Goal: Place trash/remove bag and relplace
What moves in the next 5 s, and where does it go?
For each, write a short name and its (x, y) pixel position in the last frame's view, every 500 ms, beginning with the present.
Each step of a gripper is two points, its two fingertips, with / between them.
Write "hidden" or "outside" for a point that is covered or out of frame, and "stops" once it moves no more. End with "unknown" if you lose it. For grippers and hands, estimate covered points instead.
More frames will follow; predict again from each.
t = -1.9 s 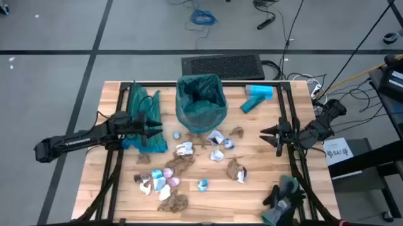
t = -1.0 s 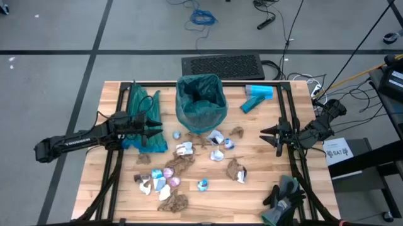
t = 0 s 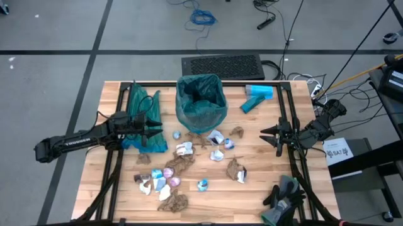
robot's left gripper: (163, 126)/(164, 131) (163, 126)/(164, 131) (163, 126)/(164, 131) (163, 123)/(164, 128) (162, 121)/(164, 127) (162, 125)/(163, 130) (156, 127)/(156, 130) (164, 133)/(164, 133) (181, 146)/(181, 147) (186, 162)/(186, 162) (187, 170)/(187, 171)

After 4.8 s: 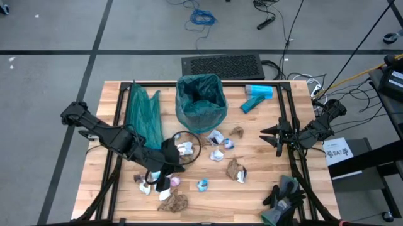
blue and white paper ball: (202, 185) (202, 185) (202, 185) (202, 185) hidden hidden (210, 144) (206, 109) (199, 98) hidden hidden
robot's left gripper: (185, 171)/(185, 171) (190, 167)/(190, 173) (196, 172)/(195, 179) (203, 180)/(201, 187) (206, 184)/(204, 189) (206, 180)/(206, 180) (208, 154)/(208, 154) (204, 104)/(204, 104) (199, 89)/(200, 90) (199, 100)/(201, 104) (176, 137)/(178, 142)

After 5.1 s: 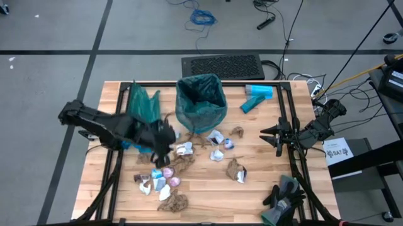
pink paper ball: (174, 181) (174, 181) hidden hidden hidden (210, 151) (210, 128) (204, 98) hidden hidden hidden
robot's left gripper: (172, 144)/(174, 149) (173, 167)/(174, 172) (174, 179)/(173, 184) (179, 184)/(179, 185) (186, 183)/(186, 183) (201, 166)/(201, 166) (212, 126)/(212, 126) (202, 92)/(202, 92) (196, 90)/(199, 93) (195, 120)/(197, 125) (181, 160)/(181, 166)

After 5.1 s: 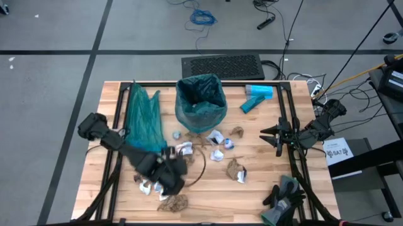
brown paper wad: (179, 202) (179, 202) hidden hidden hidden hidden (222, 142) (212, 93) (201, 88) (195, 85) hidden
crumpled brown paper scrap: (169, 202) hidden hidden hidden hidden hidden (204, 206) stops
robot's left gripper: (179, 168)/(179, 174) (178, 196)/(177, 202) (179, 205)/(179, 212) (182, 204)/(182, 214) (182, 202)/(183, 208) (200, 196)/(200, 197) (226, 137)/(226, 137) (212, 91)/(212, 91) (200, 84)/(200, 85) (193, 85)/(195, 90) (200, 105)/(201, 111)

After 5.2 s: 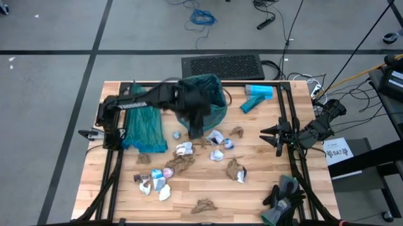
crumpled brown paper scrap: (204, 206) hidden hidden hidden hidden (213, 154) (203, 104) (206, 92) (207, 100) stops
robot's left gripper: (203, 120)/(204, 126) (207, 165)/(206, 173) (205, 201)/(203, 208) (209, 201)/(208, 207) (216, 204)/(216, 204) (210, 150)/(210, 150) (198, 96)/(198, 96) (201, 85)/(202, 87) (196, 85)/(198, 90) (196, 98)/(199, 103) (195, 143)/(199, 148)

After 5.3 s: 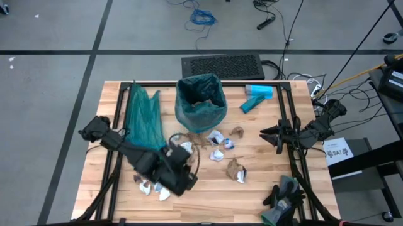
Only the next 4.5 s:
white crumpled paper: (164, 193) hidden hidden (164, 193) (165, 193) hidden hidden hidden hidden (206, 112)
robot's left gripper: (187, 162)/(191, 166) (164, 178)/(168, 181) (157, 183)/(162, 185) (160, 185)/(164, 187) (162, 184)/(164, 185) (169, 188)/(169, 188) (169, 185)/(174, 187) (163, 192)/(169, 195) (190, 188)/(191, 188) (210, 143)/(210, 143)
robot's right gripper: (260, 134)/(260, 131) (260, 141)/(260, 139) stops

